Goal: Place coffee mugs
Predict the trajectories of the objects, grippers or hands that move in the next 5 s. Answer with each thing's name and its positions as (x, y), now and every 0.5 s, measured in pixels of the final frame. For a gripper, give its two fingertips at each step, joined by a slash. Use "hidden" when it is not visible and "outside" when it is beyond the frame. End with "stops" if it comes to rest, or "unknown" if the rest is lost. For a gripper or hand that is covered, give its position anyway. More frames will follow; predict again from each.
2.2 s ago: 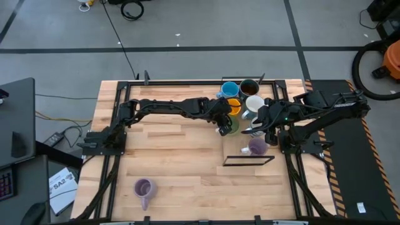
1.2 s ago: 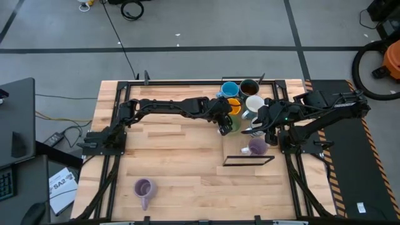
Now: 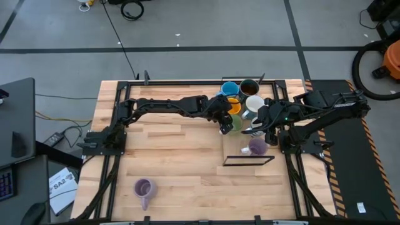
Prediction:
tall lavender mug: (145, 191) (145, 191) (145, 191) (145, 191) (145, 191) (145, 191) (145, 191) (145, 191) (148, 188) (162, 178) (182, 163)
robot's left gripper: (228, 115)/(232, 121) (224, 112)/(227, 119) (189, 134)/(190, 144) (157, 162)/(160, 172) (133, 182)/(140, 189) (125, 181)/(133, 187) (130, 181)/(138, 186) (133, 183)/(141, 188) (140, 182)/(142, 183) (170, 161)/(170, 163) (194, 143)/(194, 145)

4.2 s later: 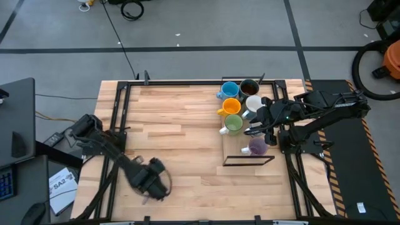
tall lavender mug: (149, 186) (170, 172) (191, 158) (201, 152) (201, 152) (201, 152) (201, 152) (201, 152) (202, 152) (202, 152) (205, 151)
robot's left gripper: (148, 176)/(149, 178) (184, 151)/(185, 152) (196, 142)/(197, 144) (200, 141)/(201, 144) (204, 139)/(205, 144) (191, 137)/(192, 143) (176, 145)/(177, 151) stops
robot's right gripper: (250, 129)/(250, 124) (247, 128)/(247, 123) (244, 128)/(244, 124) (240, 130)/(240, 125) (234, 132)/(234, 127) (217, 136)/(216, 131) (201, 143)/(200, 139) (198, 143)/(198, 139) (200, 143)/(200, 139) (201, 145)/(201, 141) (202, 143)/(202, 143)

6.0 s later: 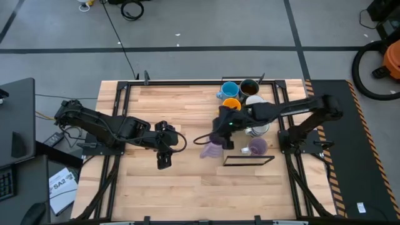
tall lavender mug: (214, 148) (222, 147) (230, 146) (233, 146) stops
robot's left gripper: (177, 145)/(178, 151) (177, 145)/(178, 151) (177, 145)/(178, 151) (177, 145)/(178, 151) (177, 145)/(178, 151) (177, 145)/(178, 151) (177, 145)/(178, 151) (181, 134)/(183, 140) (189, 118)/(192, 124) (204, 119)/(206, 124) (214, 116)/(217, 120)
robot's right gripper: (212, 133)/(212, 133) (229, 130)/(229, 130) (233, 132)/(233, 131) (233, 133)/(233, 132) (233, 133)/(233, 132) (234, 137)/(234, 135) (234, 136)/(234, 134) (234, 136)/(234, 134) (234, 137)/(234, 135) (234, 139)/(234, 134) (232, 135)/(232, 131)

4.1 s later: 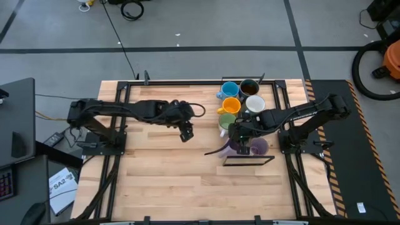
robot's left gripper: (190, 119)/(193, 124) (207, 118)/(209, 123) (215, 115)/(218, 120) (220, 114)/(223, 118) (213, 110)/(216, 115) (200, 113)/(203, 119) (200, 113)/(202, 119) (200, 113)/(202, 119) (200, 115)/(202, 121) (211, 118)/(214, 123) (218, 117)/(221, 122)
robot's right gripper: (234, 138)/(234, 136) (234, 139)/(234, 134) (232, 134)/(233, 129) (233, 132)/(233, 127) (231, 127)/(232, 122) (230, 124)/(231, 119) (235, 127)/(235, 123) (238, 128)/(239, 124) (235, 128)/(236, 123) stops

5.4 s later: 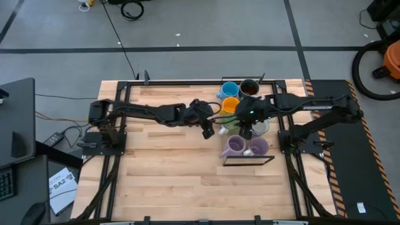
robot's left gripper: (214, 116)/(216, 121) (185, 113)/(187, 119) (147, 121)/(148, 128) (158, 139)/(159, 146) (162, 131)/(161, 137) (153, 124)/(152, 130) (152, 125)/(152, 131) (152, 126)/(152, 132) (152, 126)/(152, 132) (152, 126)/(152, 132) (157, 127)/(156, 133)
robot's right gripper: (234, 125)/(235, 121) (248, 116)/(249, 112) (256, 113)/(257, 109) (252, 120)/(251, 116) (258, 121)/(257, 117) (260, 124)/(259, 120) (256, 125)/(255, 122) (253, 127)/(252, 123) (251, 128)/(250, 124) stops

